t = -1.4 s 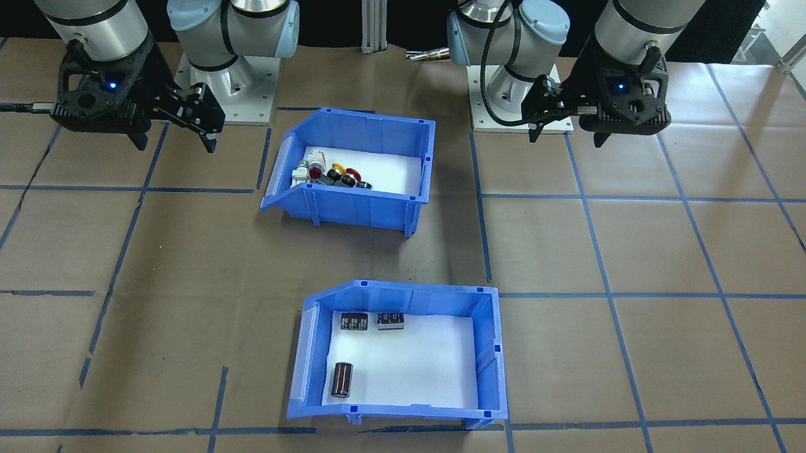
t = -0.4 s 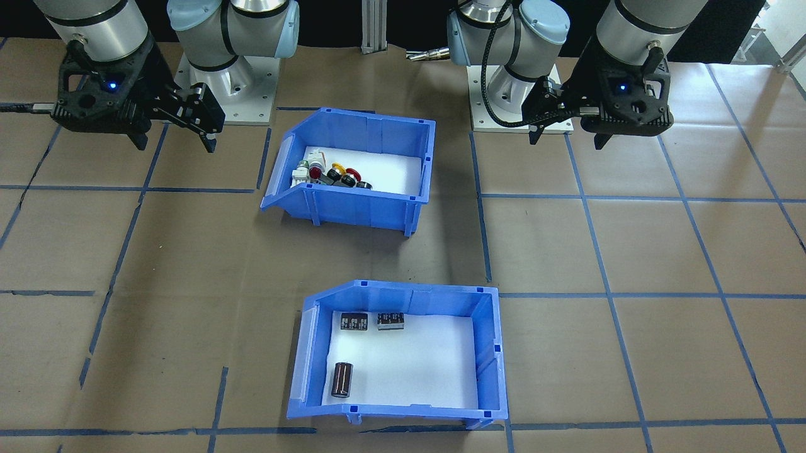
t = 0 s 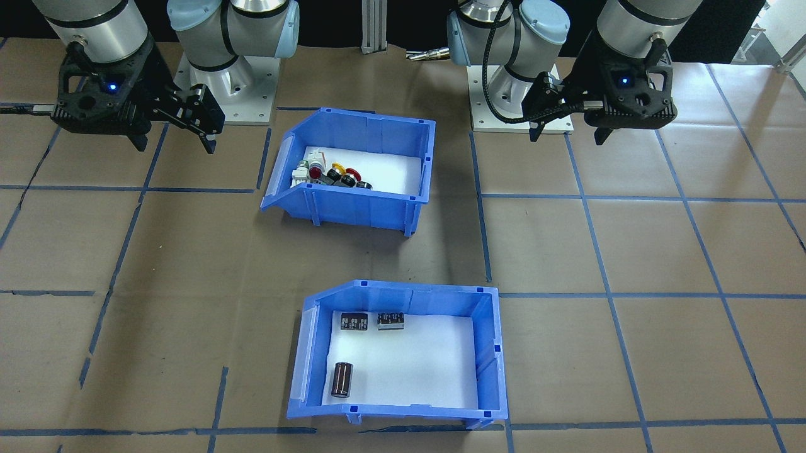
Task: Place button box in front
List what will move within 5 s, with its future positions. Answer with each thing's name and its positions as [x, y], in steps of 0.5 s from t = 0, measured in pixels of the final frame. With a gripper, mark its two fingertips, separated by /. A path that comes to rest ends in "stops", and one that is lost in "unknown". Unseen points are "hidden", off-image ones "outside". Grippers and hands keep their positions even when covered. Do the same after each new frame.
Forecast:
left gripper: [141, 150]/[210, 154] [154, 185]/[221, 171] [167, 220]/[232, 188] [190, 258]/[247, 216] [276, 306]/[293, 295] [350, 309]/[359, 295] [424, 312]/[426, 296] [429, 322]/[431, 305] [428, 322]/[429, 310] [426, 320]/[426, 314] [413, 323]/[413, 316]
right gripper: [533, 140]/[600, 143] [522, 127]/[580, 127] [512, 113]/[561, 110] [500, 101]/[540, 95] [482, 97]/[507, 91] [464, 102]/[482, 95] [447, 108]/[456, 98] [426, 117]/[432, 105] [413, 123]/[416, 113] [401, 128]/[404, 121] [397, 130]/[399, 124]

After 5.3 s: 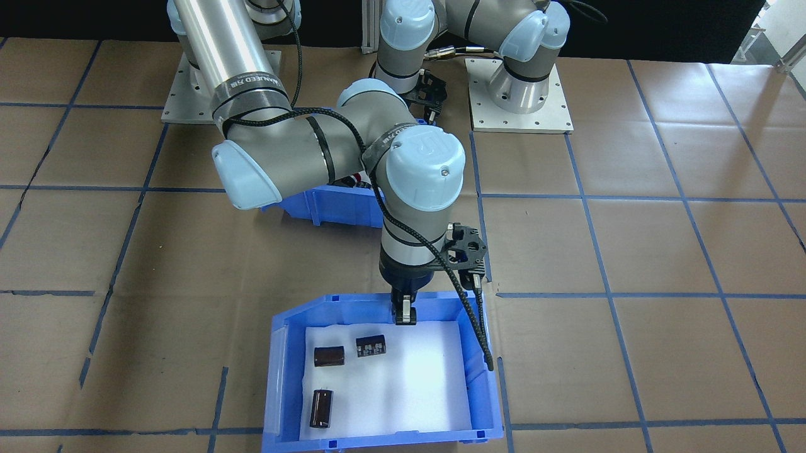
blue bin with push buttons: [353, 170] [352, 169] [371, 185] [405, 198] [438, 212] [415, 272] [391, 334] [368, 390] [371, 385] [373, 380] [375, 376]
blue bin with black capacitors: [383, 371] [269, 386] [129, 370] [94, 302] [62, 233] [66, 226] [71, 222] [78, 217] [107, 205] [137, 194] [170, 186]
left gripper: [404, 325]/[404, 318] [287, 342]/[288, 336] [122, 323]/[125, 316] [86, 252]/[90, 247] [54, 181]/[57, 176] [60, 174]/[62, 169] [67, 170]/[69, 165] [76, 165]/[78, 160] [108, 156]/[111, 151] [140, 146]/[143, 141] [178, 140]/[180, 135]
right gripper: [394, 131]/[395, 126] [382, 135]/[385, 130] [401, 145]/[403, 139] [432, 156]/[434, 150] [462, 167]/[465, 161] [440, 225]/[443, 219] [416, 285]/[420, 279] [396, 339]/[400, 333] [416, 334]/[422, 324] [437, 329]/[444, 316] [460, 307]/[474, 292]

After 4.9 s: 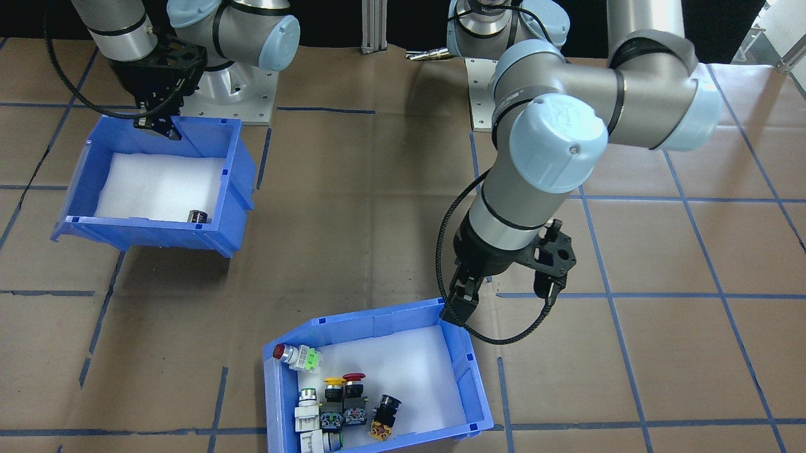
blue bin with black capacitors: [160, 185] [211, 189] [258, 193] [293, 201] [329, 209] [332, 210] stops
left gripper: [166, 138]/[169, 133] [222, 144]/[224, 139] [273, 151]/[274, 146] [308, 160]/[308, 155] [343, 168]/[343, 163] [329, 170]/[330, 162] [314, 171]/[315, 161] [295, 173]/[300, 161] [240, 178]/[269, 170] [184, 183]/[238, 179] [140, 187]/[213, 186]
right gripper: [453, 325]/[461, 310] [484, 238]/[524, 224] [505, 168]/[569, 156] [502, 140]/[566, 139] [499, 113]/[563, 121] [501, 111]/[565, 120] stops

